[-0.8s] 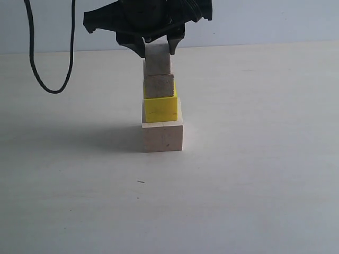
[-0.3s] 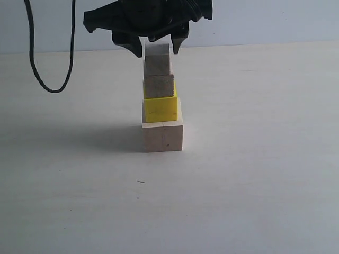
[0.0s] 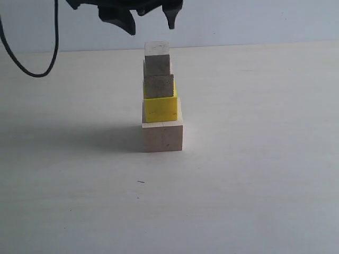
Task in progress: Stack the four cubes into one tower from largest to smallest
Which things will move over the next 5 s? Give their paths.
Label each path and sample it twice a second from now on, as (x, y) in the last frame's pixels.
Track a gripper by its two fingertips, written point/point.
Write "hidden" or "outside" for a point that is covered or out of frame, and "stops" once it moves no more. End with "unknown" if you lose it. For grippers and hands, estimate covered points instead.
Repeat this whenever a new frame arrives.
robot's left gripper: (136, 28)/(175, 23) outside outside outside outside outside outside outside outside stops

